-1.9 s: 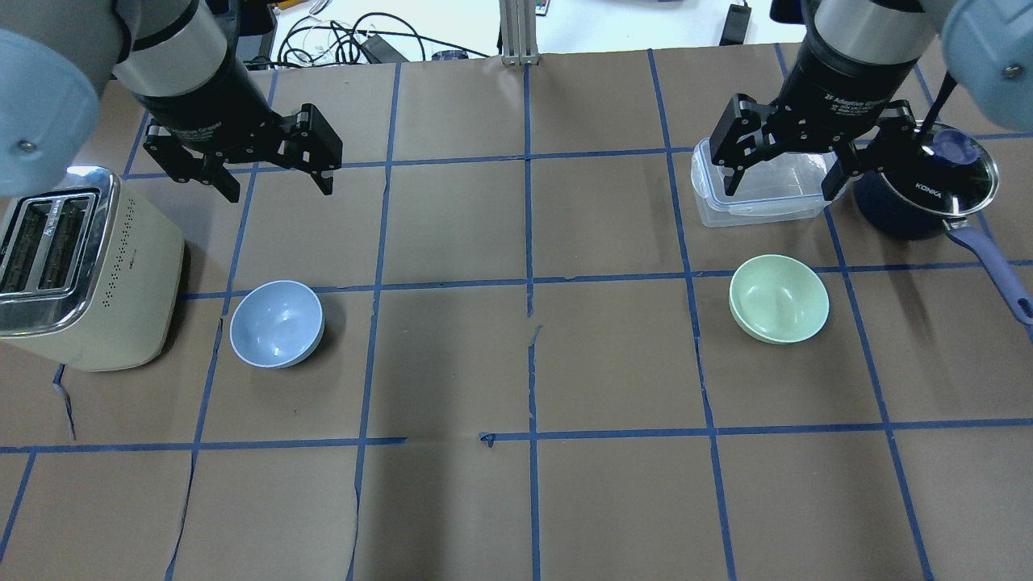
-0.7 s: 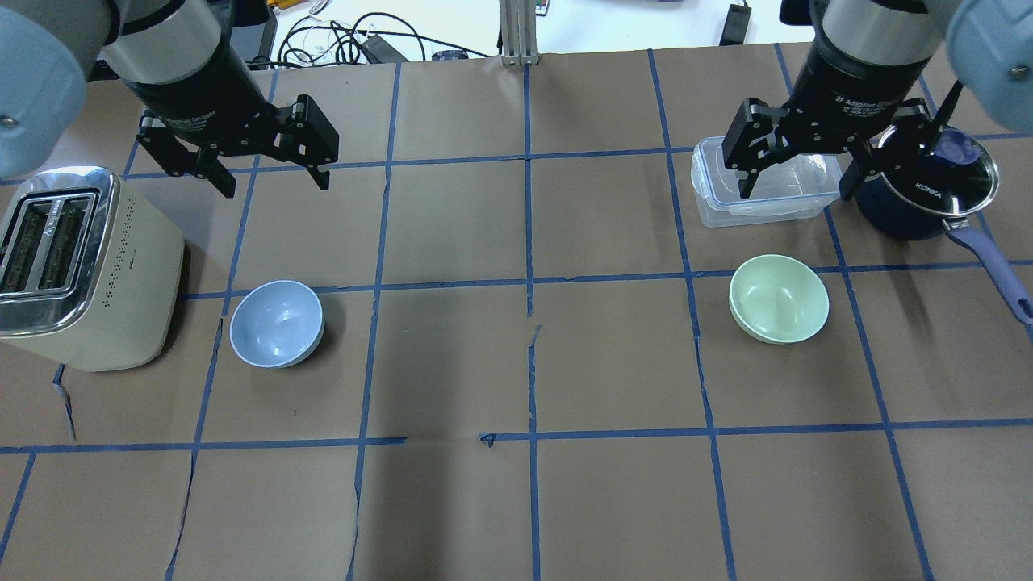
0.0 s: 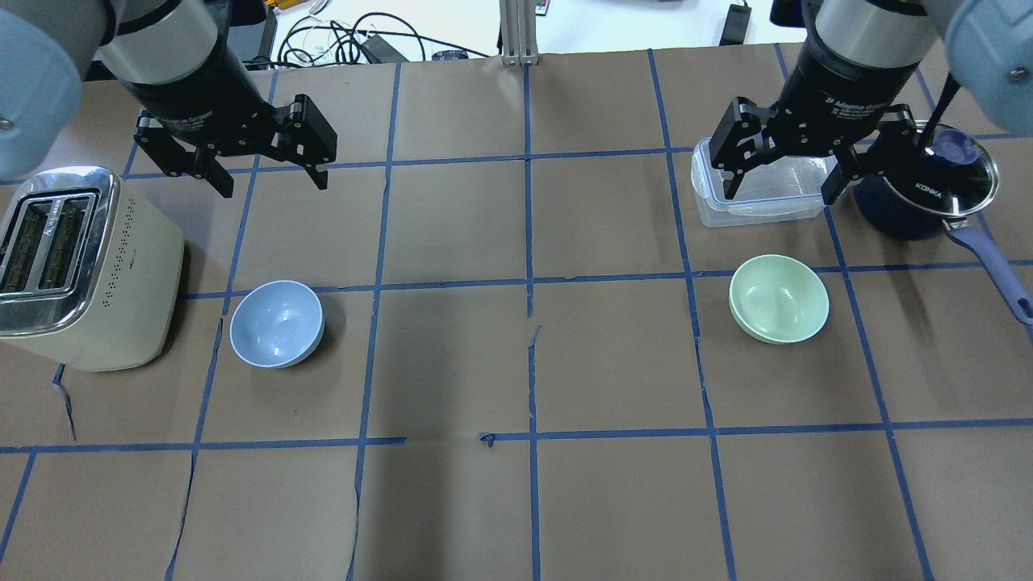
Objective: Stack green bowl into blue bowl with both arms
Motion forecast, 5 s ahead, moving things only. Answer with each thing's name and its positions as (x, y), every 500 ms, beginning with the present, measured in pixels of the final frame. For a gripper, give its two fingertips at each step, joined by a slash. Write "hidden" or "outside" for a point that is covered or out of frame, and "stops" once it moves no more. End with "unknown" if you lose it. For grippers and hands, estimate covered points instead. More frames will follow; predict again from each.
blue bowl: (276, 324) (276, 324) (276, 324) (276, 324) (276, 324) (276, 324) (276, 324) (276, 324) (295, 319) (344, 296) (420, 285)
robot's left gripper: (230, 193)/(317, 185) (230, 195)/(317, 187) (229, 196)/(316, 188) (226, 196)/(313, 189) (216, 204)/(301, 199) (164, 228)/(242, 223) (189, 277)/(253, 271) (218, 319)/(274, 313) (251, 324)/(277, 323) (310, 302)/(313, 301) (421, 293)/(424, 293)
robot's right gripper: (730, 193)/(820, 198) (731, 194)/(821, 200) (730, 195)/(819, 201) (730, 196)/(820, 201) (731, 196)/(821, 201) (732, 197)/(822, 202) (745, 194)/(832, 196) (793, 190)/(869, 198) (777, 229)/(843, 238) (778, 254)/(840, 264) (776, 279)/(837, 291)

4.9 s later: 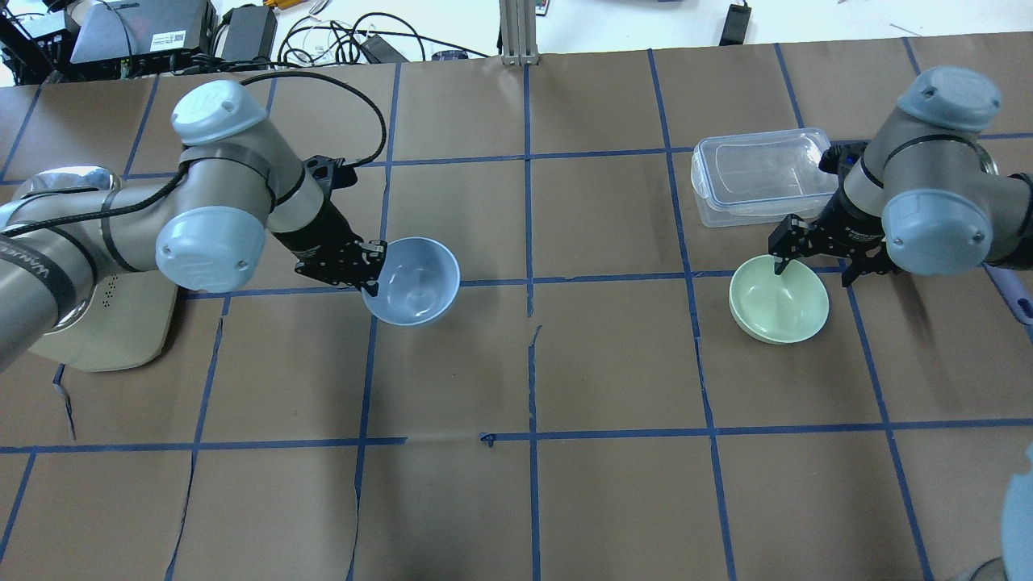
blue bowl: (410, 282) (464, 297) (517, 311) (528, 316) stops
green bowl: (778, 300) (775, 299) (772, 299) (767, 274) (774, 254) (749, 219) (670, 190) (570, 213) (523, 252) (523, 286) (523, 313)
robot's left gripper: (400, 292)/(403, 291) (466, 305)/(469, 305) (476, 317)/(479, 316) (489, 322)/(493, 322) (434, 265)/(481, 259) (306, 189)/(371, 192) (240, 184)/(318, 184) stops
robot's right gripper: (777, 275)/(838, 287) (775, 283)/(835, 295) (790, 293)/(810, 297) (803, 283)/(809, 284) (814, 263)/(817, 264) (800, 235)/(803, 236) (705, 194)/(709, 194) (590, 212)/(594, 212) (564, 279)/(568, 279) (563, 302)/(566, 302) (565, 313)/(568, 313)

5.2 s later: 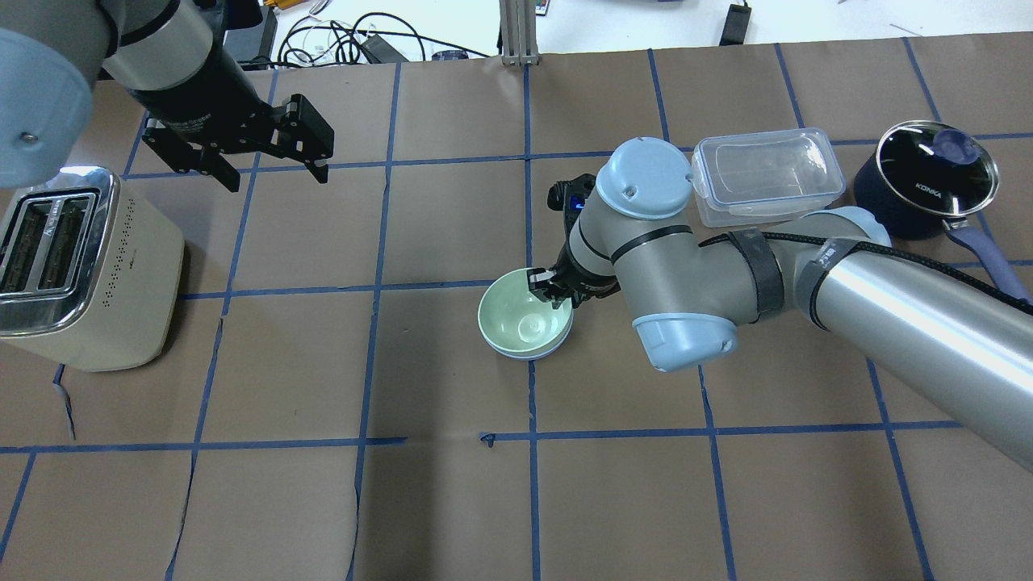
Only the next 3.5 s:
robot's right gripper: (558, 302)/(570, 301) (541, 275)/(597, 273) (587, 234)/(650, 237) (659, 212)/(730, 220) (721, 234)/(803, 236) (735, 229)/(823, 231) stops

